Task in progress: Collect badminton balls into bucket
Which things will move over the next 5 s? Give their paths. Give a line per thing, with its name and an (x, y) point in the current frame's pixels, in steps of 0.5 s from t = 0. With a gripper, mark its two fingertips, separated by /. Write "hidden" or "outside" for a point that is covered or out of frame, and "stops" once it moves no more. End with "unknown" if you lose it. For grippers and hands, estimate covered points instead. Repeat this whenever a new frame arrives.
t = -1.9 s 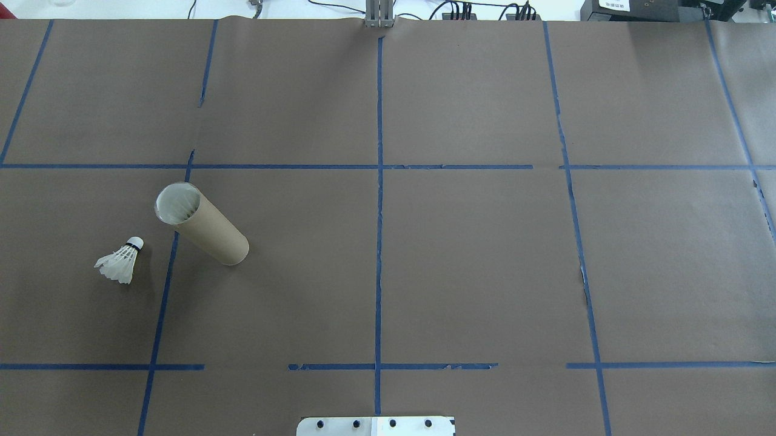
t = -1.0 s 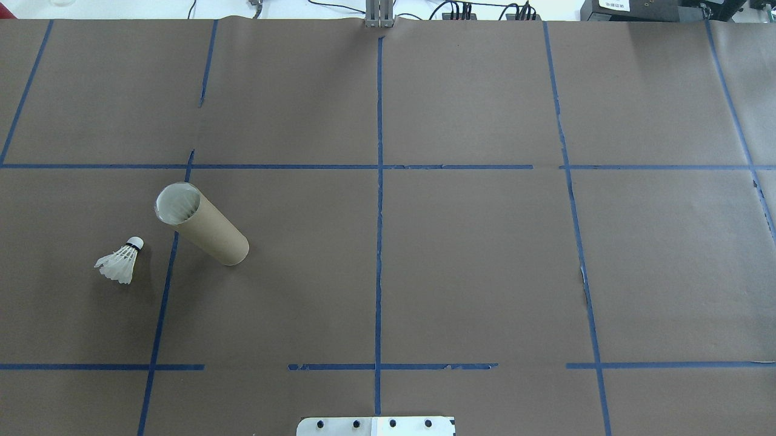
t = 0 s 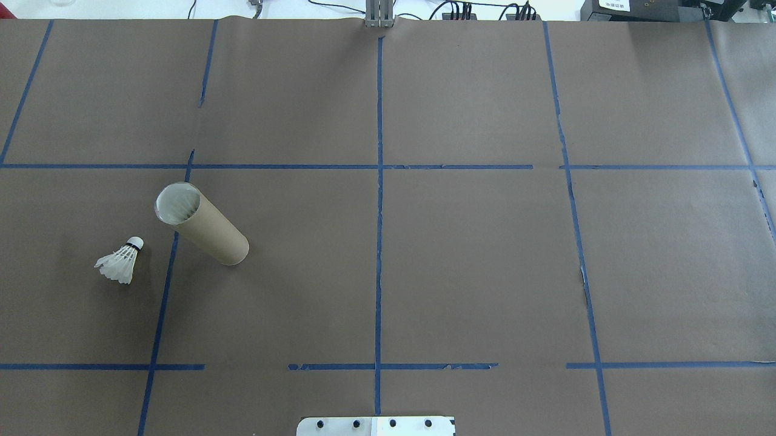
black two-finger gripper: outside (13, 172)/(0, 194) (79, 199)/(45, 228) (99, 218)/(73, 257) (102, 224)/(85, 270) (112, 233)/(96, 279) (116, 235)/(101, 281) (126, 238)/(113, 280) (130, 247)/(118, 273) (129, 254)/(120, 267) (124, 254)/(119, 261)

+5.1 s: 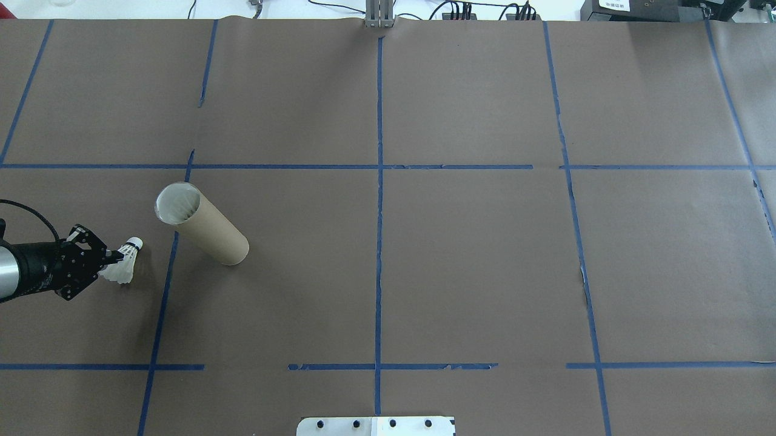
white feather shuttlecock: (121, 263) (120, 269) (109, 272) (86, 276) (58, 252) (71, 186) (97, 160) (117, 170) (140, 181) (155, 194) (150, 201)
black two-finger gripper: (124, 254)/(119, 260) (127, 257)/(122, 263) (119, 261)/(112, 267) (98, 267)/(90, 272) (72, 244)/(63, 248) (92, 179)/(81, 181) (123, 155)/(112, 156) (145, 166)/(134, 166) (168, 178)/(157, 178) (183, 191)/(172, 191) (176, 198)/(166, 198)

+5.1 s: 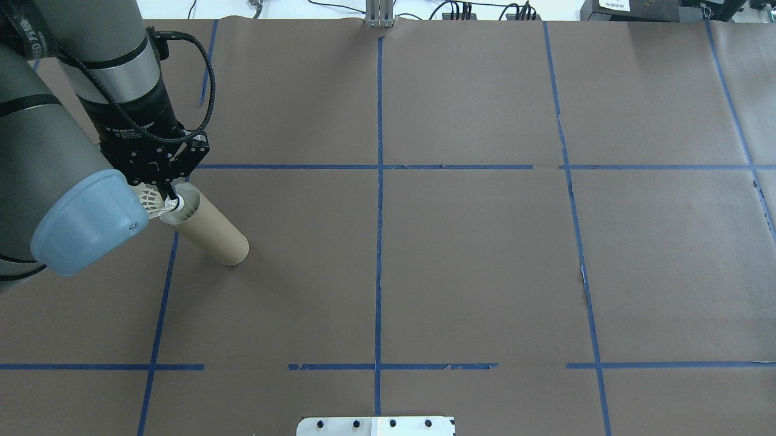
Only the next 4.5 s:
white feather shuttlecock: (149, 201) (176, 203) stops
black two-finger gripper: (175, 199)/(165, 199) (185, 198)/(157, 201) (200, 184)/(124, 190) (151, 137)/(68, 142) (22, 98)/(0, 107) outside outside outside outside outside

